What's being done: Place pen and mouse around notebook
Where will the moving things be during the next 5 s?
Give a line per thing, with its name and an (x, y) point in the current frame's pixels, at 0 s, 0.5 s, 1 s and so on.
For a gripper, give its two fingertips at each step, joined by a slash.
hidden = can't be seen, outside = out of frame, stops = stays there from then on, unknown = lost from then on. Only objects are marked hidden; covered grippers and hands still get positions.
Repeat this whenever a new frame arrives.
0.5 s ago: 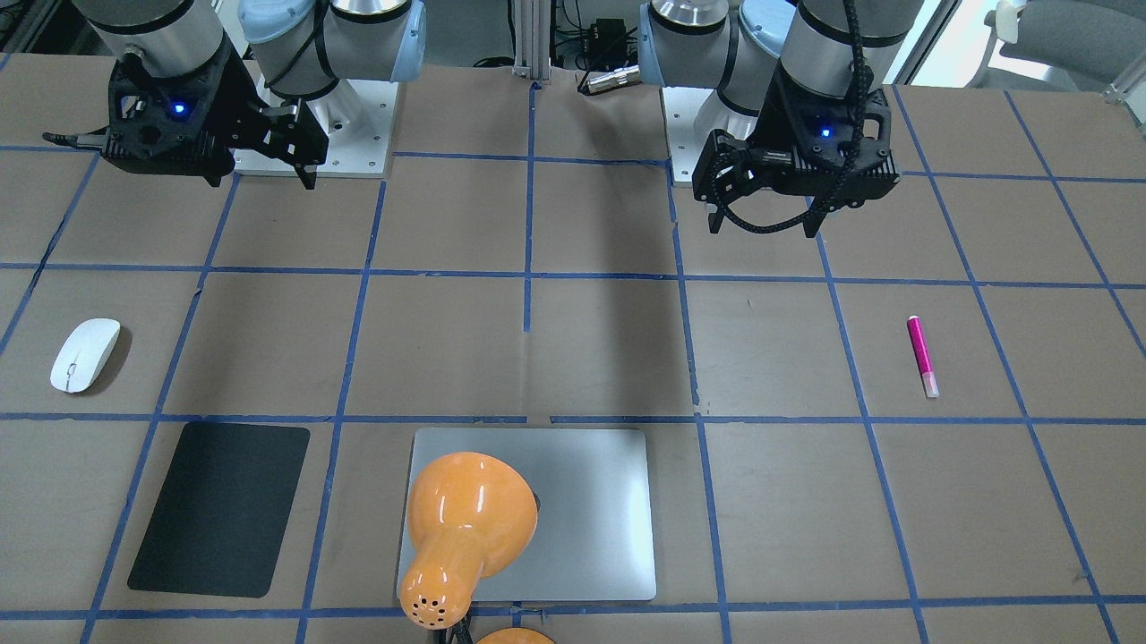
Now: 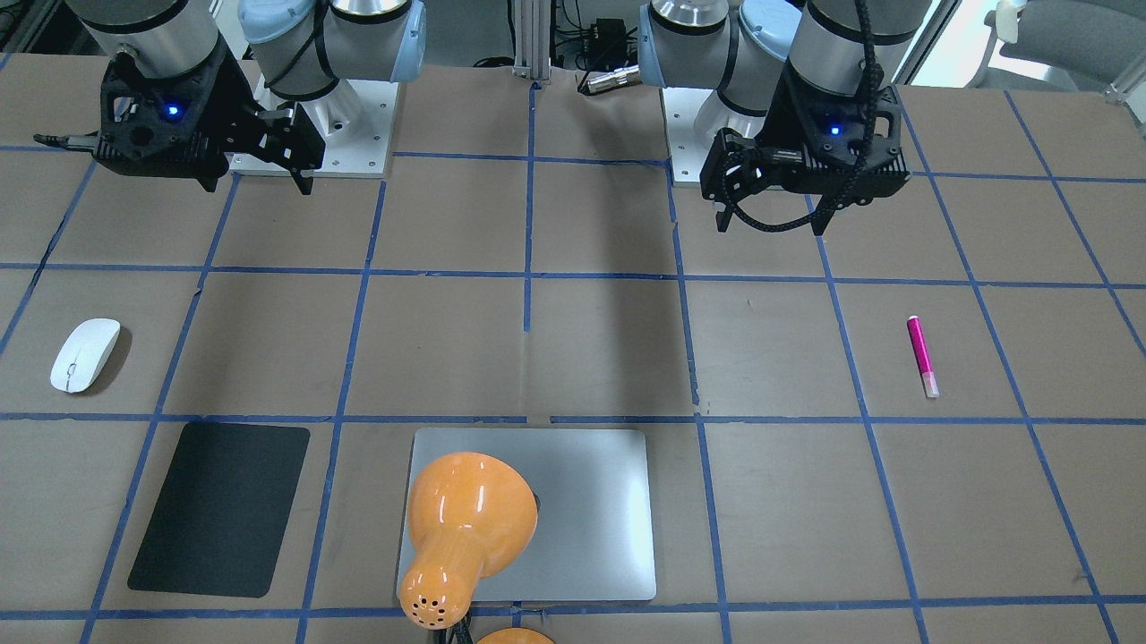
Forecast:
pink pen: (922, 356) (922, 356) (922, 356) (922, 356) (922, 356) (919, 355) (913, 354) (827, 359) (728, 357) (623, 349) (532, 342)
robot's left gripper: (814, 231)/(728, 228) (908, 250)/(830, 250) (975, 327)/(907, 322) (973, 355)/(914, 345) (952, 359)/(906, 352) (926, 359)/(916, 357) (916, 356)/(907, 355) (849, 359)/(841, 363) (699, 359)/(693, 367) (587, 337)/(585, 346) (533, 338)/(531, 347)
robot's right gripper: (305, 189)/(218, 187) (299, 198)/(212, 194) (186, 232)/(106, 219) (73, 284)/outside (87, 334)/(23, 324) (98, 350)/(36, 340) (110, 360)/(50, 349) (115, 361)/(56, 351) (115, 359)/(55, 349) (114, 360)/(60, 351) (109, 361)/(65, 353)

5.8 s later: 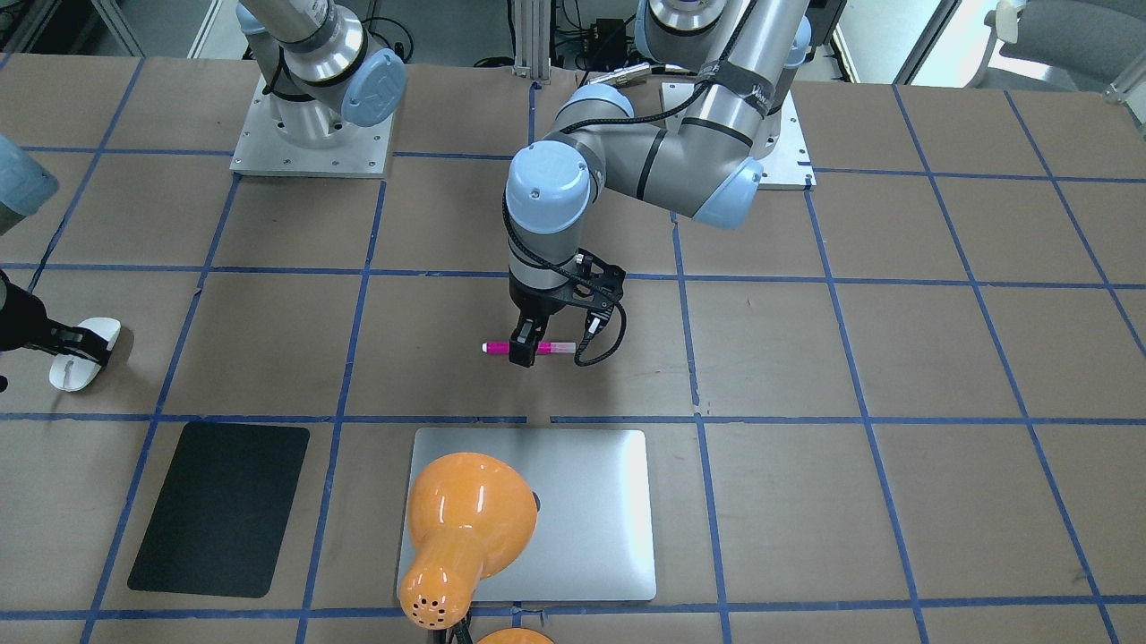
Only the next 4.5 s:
white computer mouse: (84, 354) (87, 384) (113, 420) (154, 458) (194, 497) (211, 513) stops
robot's left gripper: (561, 303)/(529, 350) (650, 264)/(583, 285) (759, 253)/(677, 251) (788, 253)/(703, 244) (792, 251)/(707, 243) stops
robot's right gripper: (103, 359)/(63, 352) (98, 380)/(55, 374) (174, 429)/(127, 424) (216, 489)/(168, 484) (235, 513)/(188, 509) (240, 513)/(190, 509) (238, 492)/(163, 486) (248, 359)/(164, 354) (264, 242)/(177, 233) (291, 231)/(204, 225)

